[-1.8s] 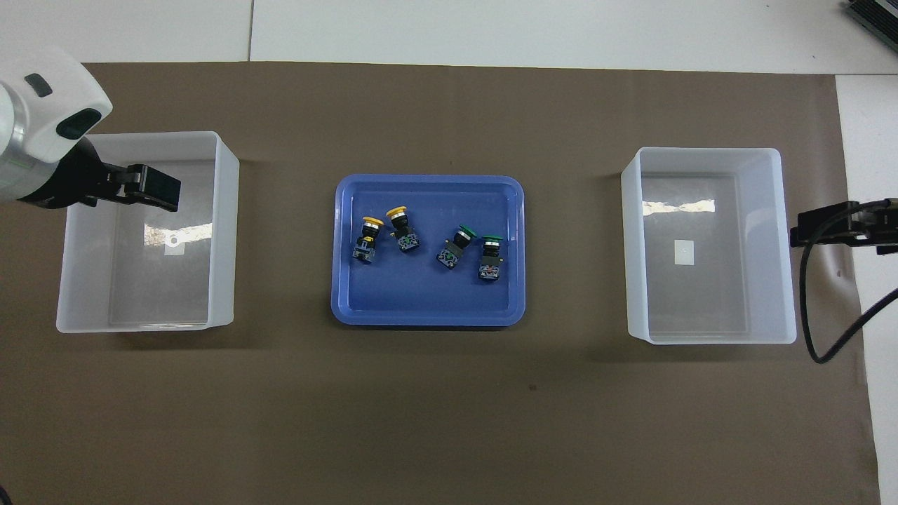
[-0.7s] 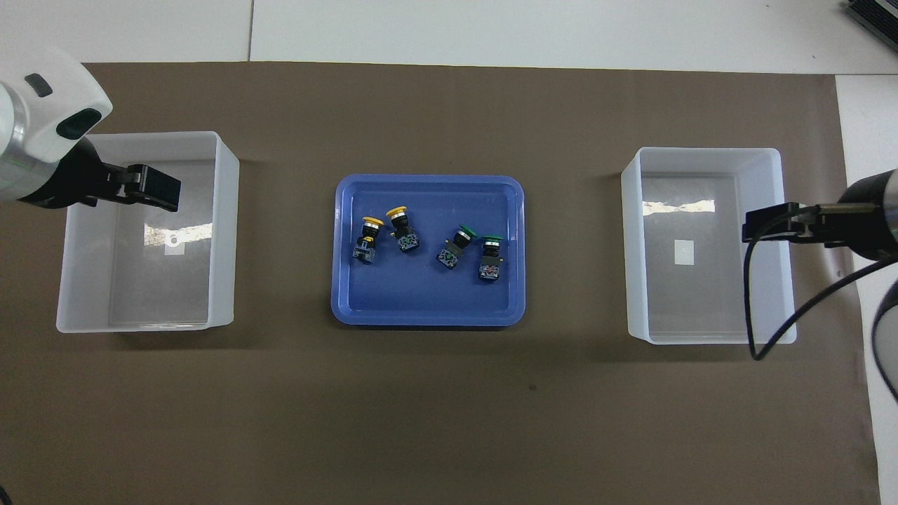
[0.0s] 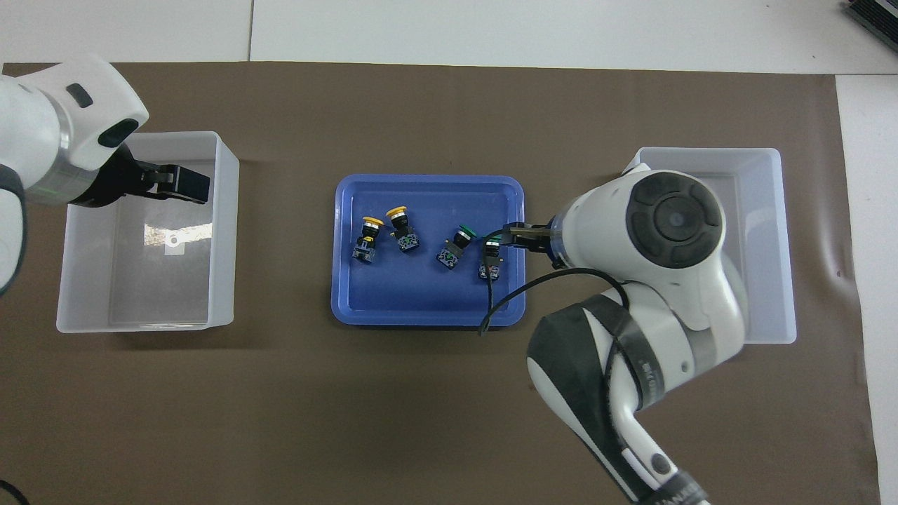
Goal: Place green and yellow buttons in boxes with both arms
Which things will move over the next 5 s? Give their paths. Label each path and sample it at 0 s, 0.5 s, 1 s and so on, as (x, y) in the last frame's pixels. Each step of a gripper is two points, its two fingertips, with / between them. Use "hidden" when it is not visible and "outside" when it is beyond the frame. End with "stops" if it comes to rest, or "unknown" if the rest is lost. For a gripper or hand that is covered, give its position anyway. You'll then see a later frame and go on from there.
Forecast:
yellow push button: (368, 240) (368, 240) (368, 240) (368, 240) (368, 240) (366, 231) (335, 195) (245, 162) (189, 171) (192, 192) (194, 214)
green push button: (491, 257) (491, 257) hidden hidden hidden hidden (491, 257) (501, 245) (540, 227) (606, 217) (671, 207)
robot's left gripper: (195, 193)/(121, 186) (305, 203)/(245, 201) (363, 203)/(313, 205) (389, 223)/(342, 223) (390, 239)/(350, 238) (378, 240)/(362, 240) (351, 194)/(333, 195) (243, 161)/(224, 162) (187, 185)/(168, 186) (195, 217)/(177, 218) (198, 202)/(157, 203)
robot's right gripper: (586, 247)/(526, 240) (526, 249)/(475, 241) (500, 254)/(454, 247) (499, 252)/(453, 247) (502, 254)/(457, 249) (504, 256)/(462, 252) (500, 262)/(469, 259) (496, 258)/(475, 256) (575, 216)/(551, 212) (711, 189)/(687, 193) (707, 195)/(690, 210)

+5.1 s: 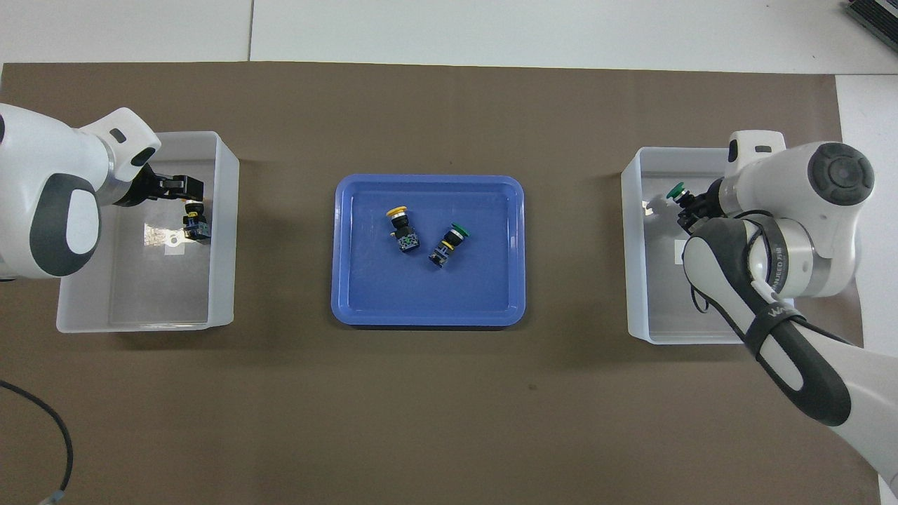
yellow push button: (403, 229) (403, 229) (403, 229) (403, 229) (403, 229) (404, 225) (366, 173) (260, 153) (168, 159) (152, 175) (144, 203)
robot's left gripper: (196, 192)/(153, 192) (256, 148)/(209, 150) (379, 180)/(337, 193) (406, 209)/(373, 229) (419, 220)/(390, 241) (416, 220)/(398, 232) (380, 174)/(363, 188) (271, 150)/(249, 161) (162, 158)/(138, 162) (157, 176)/(133, 178) (152, 211)/(129, 214)
robot's right gripper: (701, 199)/(685, 214) (721, 186)/(676, 210) (692, 189)/(636, 191) (628, 209)/(574, 197) (591, 229)/(539, 214) (582, 234)/(530, 219) (548, 239)/(497, 221) (504, 245)/(455, 227) (474, 247)/(429, 234) (460, 239)/(443, 234) (537, 192)/(519, 186)

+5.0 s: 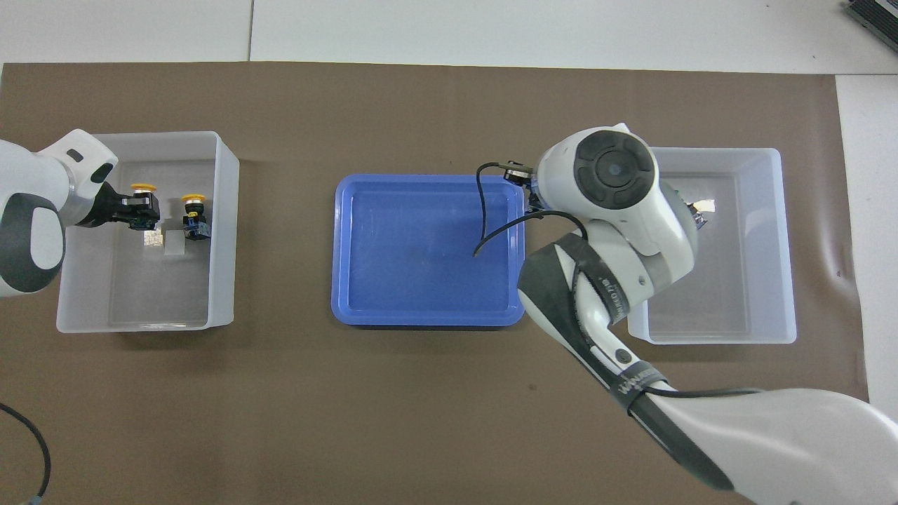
yellow push button: (143, 206) (155, 216) stops
green push button: hidden hidden (706, 250) (686, 275) stops
robot's left gripper: (152, 212)/(129, 215) (166, 219)/(144, 222) (172, 214)/(141, 219) (159, 169)/(103, 174) (204, 174)/(139, 170) (169, 218)/(85, 209) (165, 247)/(87, 245) (181, 246)/(108, 247) (172, 243)/(100, 245) stops
robot's right gripper: (554, 187)/(536, 181) (703, 198)/(681, 199) (713, 248)/(693, 250) (708, 262)/(678, 264) (751, 211)/(692, 213) (822, 202)/(750, 197) (869, 227)/(788, 215) (897, 246)/(816, 233) (876, 246)/(797, 237) (870, 243)/(790, 236) (862, 242)/(782, 236)

